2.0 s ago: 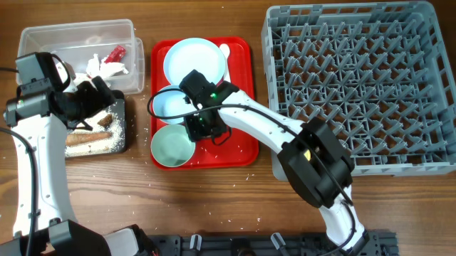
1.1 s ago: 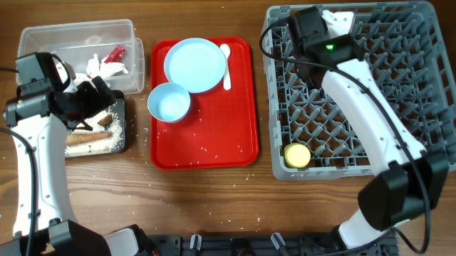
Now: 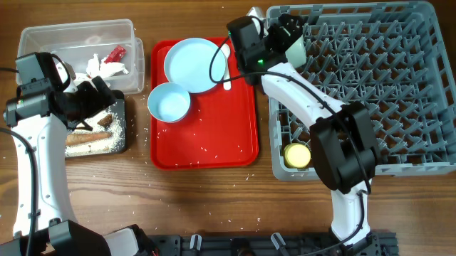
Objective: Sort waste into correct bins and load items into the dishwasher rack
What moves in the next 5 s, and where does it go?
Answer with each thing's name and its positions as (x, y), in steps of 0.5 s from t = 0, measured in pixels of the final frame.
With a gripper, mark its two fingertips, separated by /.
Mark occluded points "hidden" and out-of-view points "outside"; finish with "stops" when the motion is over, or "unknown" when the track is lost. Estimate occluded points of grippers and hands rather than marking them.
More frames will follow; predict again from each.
light blue bowl: (169, 102) (169, 102) (179, 105) (210, 108) (340, 69) (320, 73) hidden hidden (293, 95) stops
light blue plate: (195, 65) (195, 65) (195, 65) (195, 65) (195, 65) (195, 65) (195, 65) (195, 65) (195, 65) (204, 54) (259, 47)
robot's right gripper: (278, 41)/(299, 19) (195, 83)/(217, 79) (188, 104)/(197, 103) (224, 110)/(224, 110) (358, 81)/(359, 81) (329, 70)/(330, 70) (303, 100)/(320, 89) (240, 83)/(273, 68) (206, 80)/(224, 83) (218, 96)/(218, 96) (338, 9)/(338, 9)

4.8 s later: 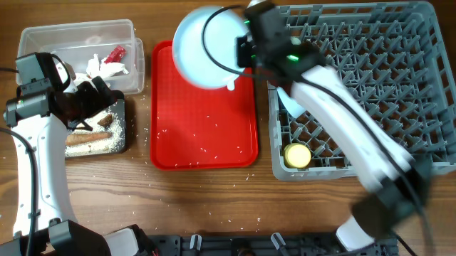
light blue plate: (211, 47) (332, 48) (336, 52) (332, 56) stops
white plastic spoon: (228, 66) (228, 66) (228, 66) (228, 66) (228, 66) (228, 66) (228, 73) (227, 93) (228, 92) (231, 91) hidden
robot's right gripper: (247, 46)/(248, 46) (382, 23)/(383, 23) (334, 34)/(370, 15) (226, 43)/(262, 34) (214, 73)/(235, 71) (225, 55)/(238, 55) (205, 66)/(215, 65) (210, 85)/(227, 85) (225, 107)/(235, 106) (232, 103)/(233, 103) (322, 114)/(323, 115)

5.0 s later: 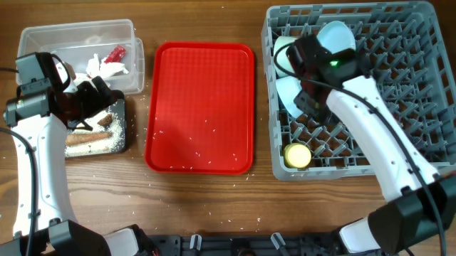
robot's left gripper: (81, 114)/(112, 94) (81, 114)/(112, 94) (81, 114)/(112, 94) (80, 114)/(112, 94) (80, 114)/(112, 94) (112, 108)/(152, 100) (108, 121)/(148, 119) (107, 131)/(146, 128) (115, 137)/(152, 134) stops
robot's right gripper: (322, 112)/(324, 113) (308, 94)/(324, 101) (315, 61)/(359, 59) (319, 131)/(354, 128) stops

